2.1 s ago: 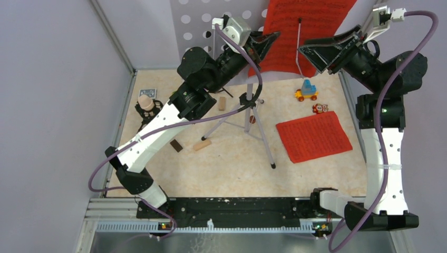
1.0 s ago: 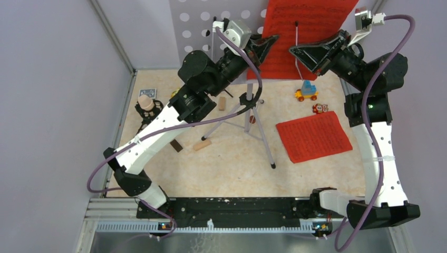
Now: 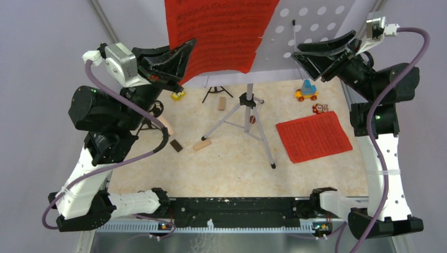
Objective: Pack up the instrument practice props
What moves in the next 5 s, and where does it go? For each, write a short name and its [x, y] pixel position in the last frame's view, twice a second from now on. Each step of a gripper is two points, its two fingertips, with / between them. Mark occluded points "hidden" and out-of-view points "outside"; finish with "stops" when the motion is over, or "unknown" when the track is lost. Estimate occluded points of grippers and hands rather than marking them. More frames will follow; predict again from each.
red sheet music page: [218, 34] [257, 52] [272, 80] [279, 96] [286, 113] [293, 120] [310, 118] [311, 129] [311, 134] stops
robot's left gripper: [198, 38]/[198, 38] [224, 56]/[224, 56] [236, 61]/[236, 61] [228, 51]/[244, 79] [207, 54]/[228, 84] [206, 60]/[227, 88] [194, 63]/[218, 85] [199, 68]/[223, 88] [192, 92]/[214, 106] [213, 110]/[233, 120] [213, 110]/[231, 113]
robot's right gripper: [292, 53]/[296, 47] [295, 79]/[301, 53] [298, 69]/[298, 65] [313, 84]/[313, 84] [307, 111]/[307, 111] [309, 125]/[309, 125] [325, 128]/[325, 128] [324, 132]/[325, 134] [334, 119]/[342, 132] [295, 112]/[304, 116] [269, 120]/[277, 119]

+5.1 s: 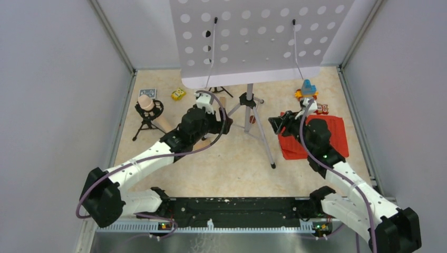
robot's left gripper: [215, 117]/[232, 120] [212, 123]/[229, 126] [219, 117]/[233, 121] [225, 109]/[240, 114] [220, 107]/[238, 113] [210, 116]/[227, 119] [211, 116]/[226, 118] [214, 109]/[227, 112] [214, 108]/[229, 112] [213, 107]/[228, 110] [219, 105]/[233, 109]
robot's right gripper: [270, 118]/[277, 117] [261, 123]/[269, 121] [253, 131]/[260, 127] [234, 154]/[240, 148] [237, 146]/[250, 137] [260, 126]/[272, 123] [253, 127]/[263, 123] [233, 147]/[240, 139] [233, 147]/[242, 139] [251, 135]/[262, 132] [236, 137]/[245, 134]

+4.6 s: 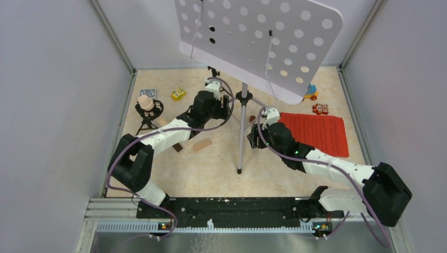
red sheet music page: [314, 135] [318, 138] [321, 140] stops
red sheet music page: [310, 138] [316, 143] [319, 146] stops
white perforated music stand: [250, 73] [245, 73] [241, 73] [240, 73] [240, 73] [240, 73] [233, 73] [222, 72] [217, 71] [208, 69] [227, 72]
short wooden block: hidden hidden hidden [222, 103] [224, 102] hidden [258, 69] stops
robot's left gripper: [214, 106]/[229, 108] [220, 106]/[233, 110] [212, 105]/[229, 108] [201, 105]/[220, 108] [220, 110]/[236, 120] [223, 115]/[238, 123] [223, 118]/[231, 122] [213, 108]/[222, 112] [216, 109]/[223, 112] [213, 110]/[215, 112] [232, 114]/[233, 116]
robot's right gripper: [248, 135]/[257, 133] [230, 142]/[239, 138] [216, 145]/[224, 140] [256, 136]/[266, 133] [266, 116]/[276, 116] [254, 98]/[263, 99] [249, 104]/[256, 103] [240, 125]/[245, 121] [240, 126]/[246, 121] [239, 117]/[239, 117] [253, 127]/[253, 127]

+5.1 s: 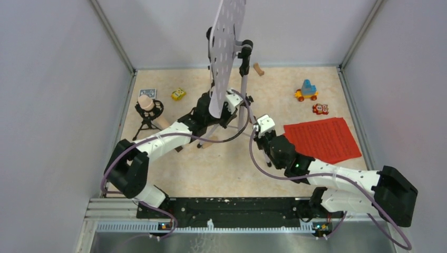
white perforated music stand: [233, 73] [236, 70] [207, 72] [204, 73] stops
robot's left gripper: [234, 113]/[236, 115] [226, 102]/[232, 108] [207, 106]/[223, 114] [199, 112]/[217, 118] [196, 112]/[213, 120] [208, 91]/[224, 101] [216, 85]/[228, 94] [225, 89]/[228, 92] stops
robot's right gripper: [254, 128]/[254, 128] [243, 129]/[243, 129] [231, 129]/[232, 129] [227, 133]/[227, 133] [228, 137]/[234, 134] [244, 134]/[251, 131] [248, 137]/[254, 135] [249, 125]/[254, 125] [237, 103]/[239, 106] [232, 98]/[233, 101] [229, 102]/[229, 102]

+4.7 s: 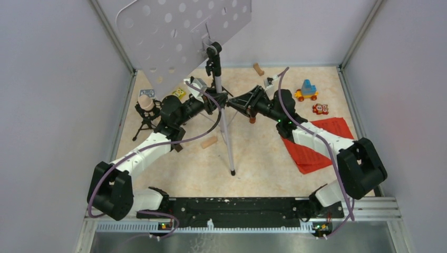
robot's right gripper: [230, 100]/[231, 103] [228, 101]/[228, 101] [223, 101]/[223, 101] [222, 102]/[222, 102] [223, 104]/[223, 104] [221, 108]/[221, 105] [235, 116]/[241, 109] [249, 134]/[266, 134] [233, 103]/[243, 109] [232, 90]/[233, 95] [232, 98]/[233, 103]

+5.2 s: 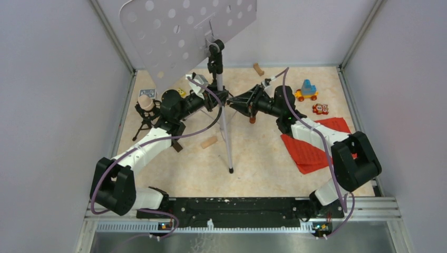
robot's right gripper: [229, 100]/[230, 105] [228, 101]/[228, 102] [225, 100]/[225, 100] [230, 105]/[230, 105] [232, 107]/[232, 107] [238, 101]/[247, 87] [246, 96]/[255, 94] [242, 102]/[243, 108] [237, 103]/[237, 106] [235, 103]/[235, 105] [233, 104]/[233, 104]

